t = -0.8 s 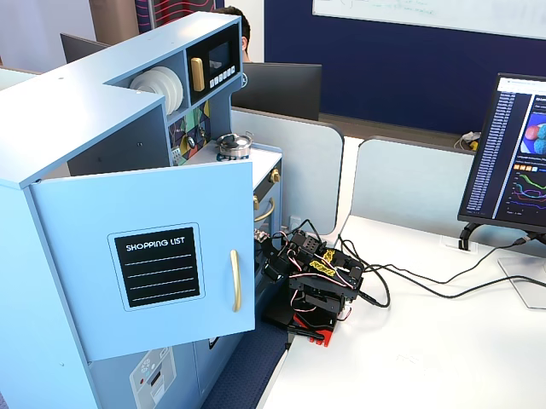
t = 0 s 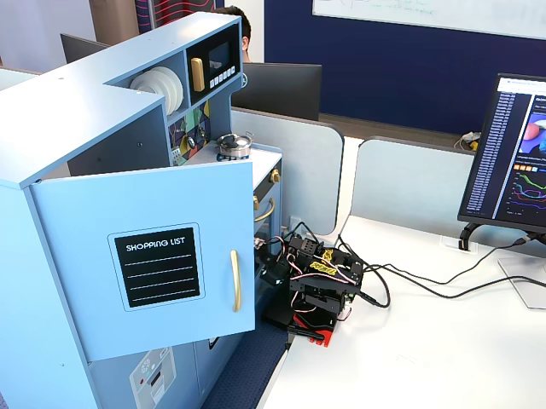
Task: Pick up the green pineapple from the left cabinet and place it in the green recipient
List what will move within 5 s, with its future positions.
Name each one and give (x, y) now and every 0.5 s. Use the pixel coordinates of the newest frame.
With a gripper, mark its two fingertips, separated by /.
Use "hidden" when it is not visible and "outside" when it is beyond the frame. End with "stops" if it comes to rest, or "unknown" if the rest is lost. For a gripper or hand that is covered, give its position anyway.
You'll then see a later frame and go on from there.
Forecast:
black robot gripper: (229, 277)/(232, 273) (214, 269)/(216, 263) (197, 264)/(202, 251) (180, 270)/(187, 252) (169, 268)/(176, 250) (160, 264)/(167, 249) (154, 260)/(159, 249) (152, 258)/(155, 249) (150, 256)/(154, 247) (182, 232)/(185, 223) (205, 182)/(209, 175)

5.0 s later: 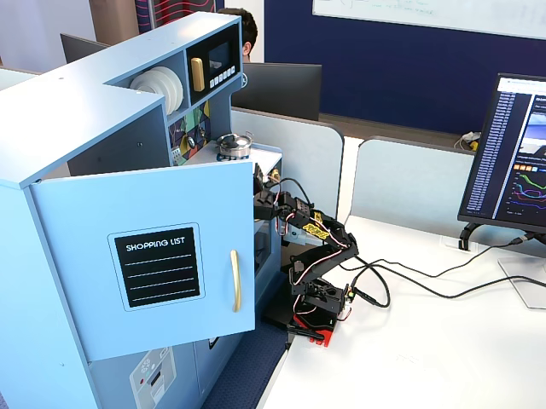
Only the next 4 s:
black robot gripper: (205, 182)/(209, 175) (191, 175)/(196, 169) (182, 171)/(188, 166) (195, 181)/(201, 173) (207, 190)/(214, 181) (216, 210)/(222, 202) (224, 233)/(228, 227) (232, 255)/(235, 252) (234, 260)/(236, 256)

